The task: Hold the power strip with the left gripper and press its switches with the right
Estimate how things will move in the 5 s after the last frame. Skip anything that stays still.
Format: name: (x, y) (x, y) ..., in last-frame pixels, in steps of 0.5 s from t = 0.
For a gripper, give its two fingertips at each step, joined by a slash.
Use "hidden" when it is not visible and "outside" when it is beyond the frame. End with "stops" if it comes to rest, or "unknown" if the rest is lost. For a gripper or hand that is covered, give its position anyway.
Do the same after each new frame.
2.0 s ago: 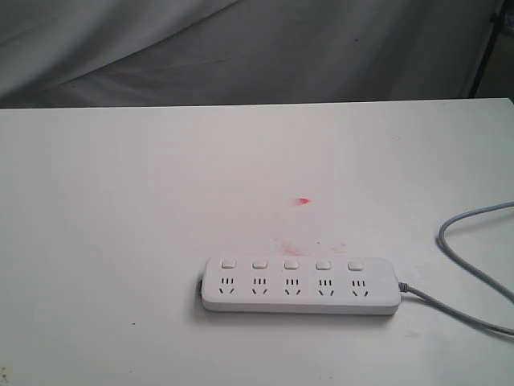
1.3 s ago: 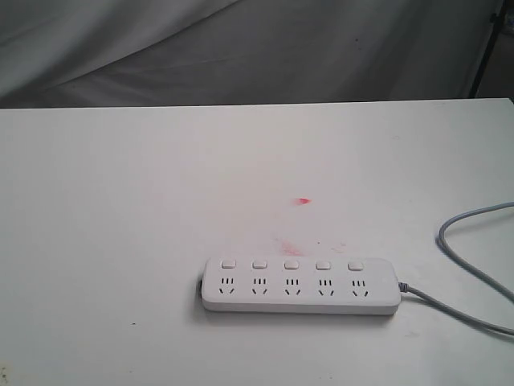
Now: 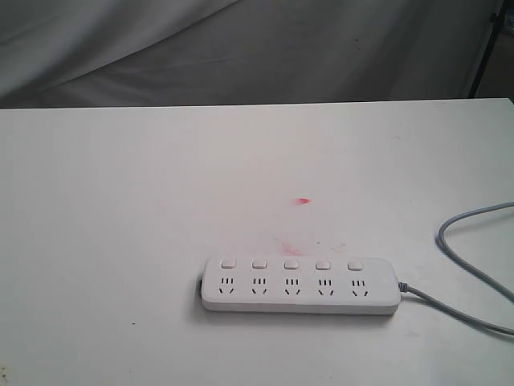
robot's left gripper: outside outside outside outside outside (18, 125)/(18, 125) (106, 184)/(106, 184) (160, 233)/(157, 256) (198, 251)/(193, 293) (207, 250)/(203, 304) (229, 258)/(224, 320)

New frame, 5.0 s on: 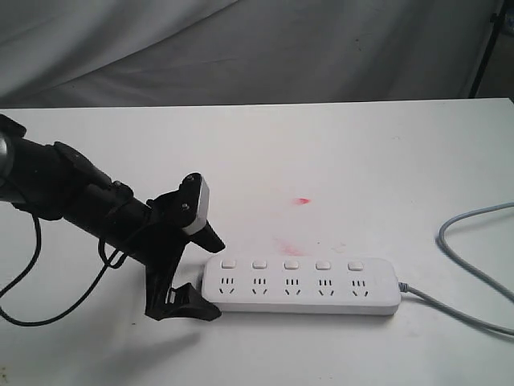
robot's left gripper: (229, 258)/(224, 320) (227, 262)/(225, 316) (226, 265)/(225, 310) stops

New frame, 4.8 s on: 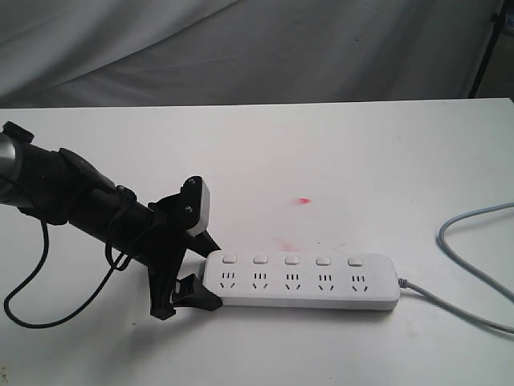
robot's right gripper: outside outside (476, 28)/(476, 28) (339, 97)/(340, 97) (250, 168)/(255, 132) (247, 185)/(251, 152) (228, 227)/(228, 192) (218, 237)/(218, 201) (214, 250)/(214, 213) (216, 253)/(217, 217) (217, 262)/(218, 225)

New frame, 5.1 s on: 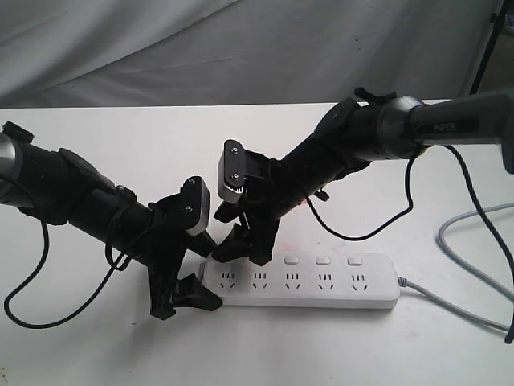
robot's right gripper: (212, 263)/(214, 226) (217, 262)/(219, 226) (220, 260)/(223, 223) (219, 251)/(221, 214) (219, 237)/(221, 199) (236, 246)/(238, 208) (249, 244)/(251, 208) (249, 256)/(251, 221) (251, 261)/(252, 224) (252, 266)/(253, 230) (250, 261)/(250, 224)

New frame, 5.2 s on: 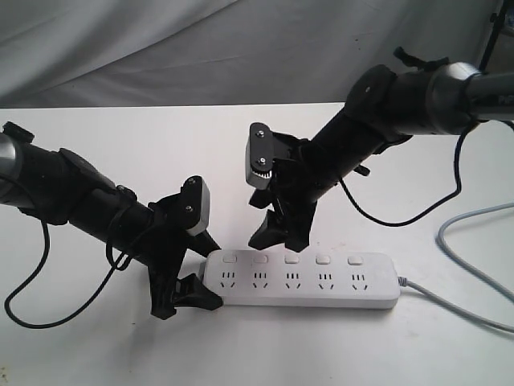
robot's right gripper: (248, 248)/(248, 210) (247, 243)/(248, 205) (261, 254)/(259, 215) (278, 254)/(278, 218) (277, 254)/(279, 218) (278, 260)/(280, 225) (281, 264)/(284, 229) (282, 244)/(284, 208) (279, 234)/(281, 197) (308, 248)/(308, 211) (307, 254)/(308, 218)

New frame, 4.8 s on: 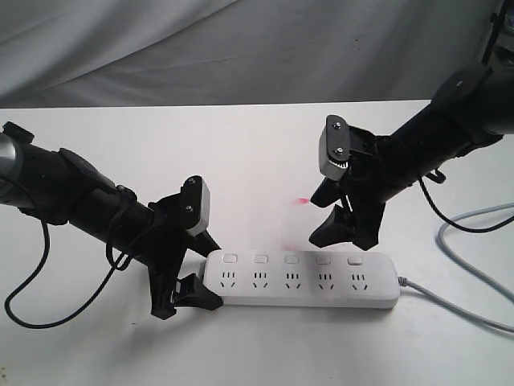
robot's right gripper: (307, 246)/(308, 209) (307, 260)/(309, 225) (310, 260)/(313, 225) (316, 263)/(318, 228) (311, 254)/(314, 218) (307, 229)/(311, 192) (341, 232)/(343, 196) (338, 239)/(339, 203) (342, 258)/(342, 223) (342, 264)/(342, 230) (344, 264)/(344, 230)

